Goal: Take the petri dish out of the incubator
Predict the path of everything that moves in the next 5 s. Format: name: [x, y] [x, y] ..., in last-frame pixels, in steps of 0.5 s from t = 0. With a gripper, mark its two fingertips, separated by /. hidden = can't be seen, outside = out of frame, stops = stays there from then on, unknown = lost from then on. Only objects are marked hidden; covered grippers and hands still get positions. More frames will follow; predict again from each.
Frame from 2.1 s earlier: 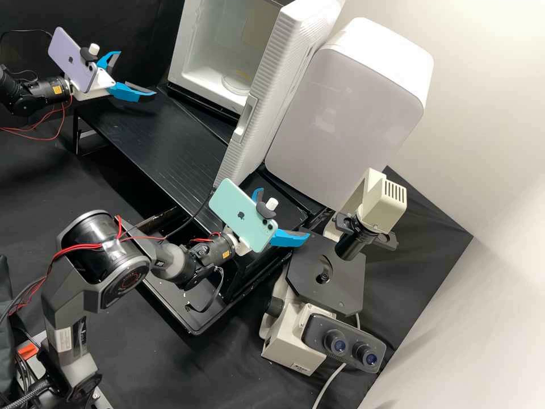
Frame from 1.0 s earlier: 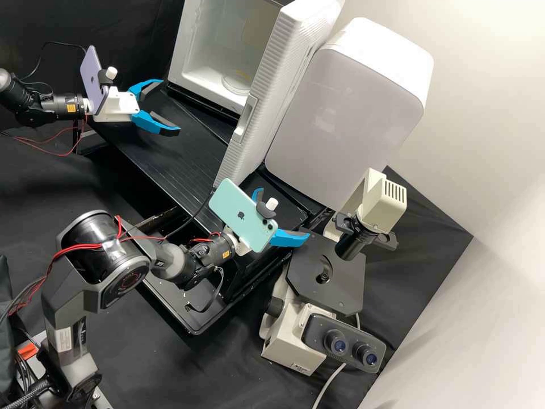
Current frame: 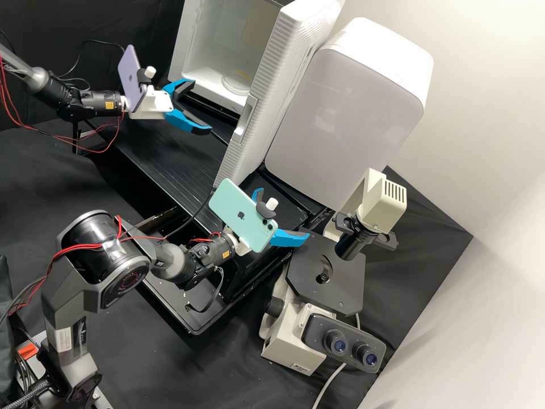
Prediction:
left gripper: [195, 81]/[212, 129] [202, 72]/[224, 115] [207, 67]/[232, 105] [210, 64]/[239, 98] [208, 61]/[239, 94] [208, 60]/[240, 93] [209, 59]/[241, 92] [209, 58]/[243, 90] [212, 58]/[246, 91] [215, 58]/[249, 91] [218, 60]/[251, 93]

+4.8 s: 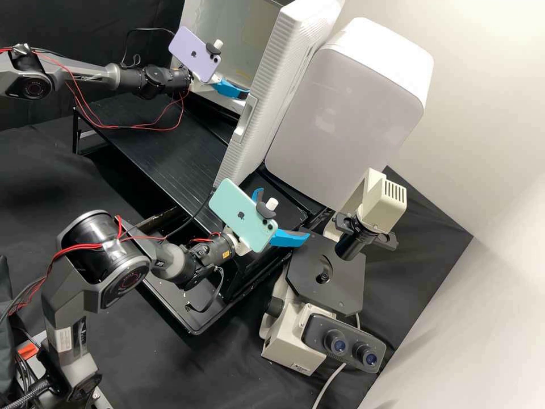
left gripper: [217, 58]/[250, 91] [219, 62]/[251, 95] [219, 64]/[252, 97] [219, 64]/[252, 97] [219, 64]/[252, 97] [220, 64]/[252, 97] [221, 63]/[253, 97] [223, 64]/[254, 97] [228, 67]/[253, 95] stops

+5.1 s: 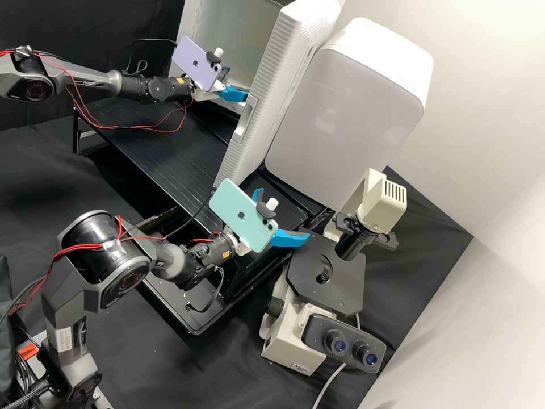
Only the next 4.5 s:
clear petri dish: [240, 84] [233, 104] [216, 122] [197, 130] [186, 139] [178, 144] [172, 142] [170, 146] stops
left gripper: [230, 68]/[253, 95] [228, 90]/[242, 120] [212, 106]/[223, 138] [195, 112]/[206, 145] [184, 121]/[195, 153] [176, 125]/[187, 157] [170, 123]/[182, 156] [169, 126]/[179, 161] [169, 126]/[177, 166] [165, 121]/[176, 168]

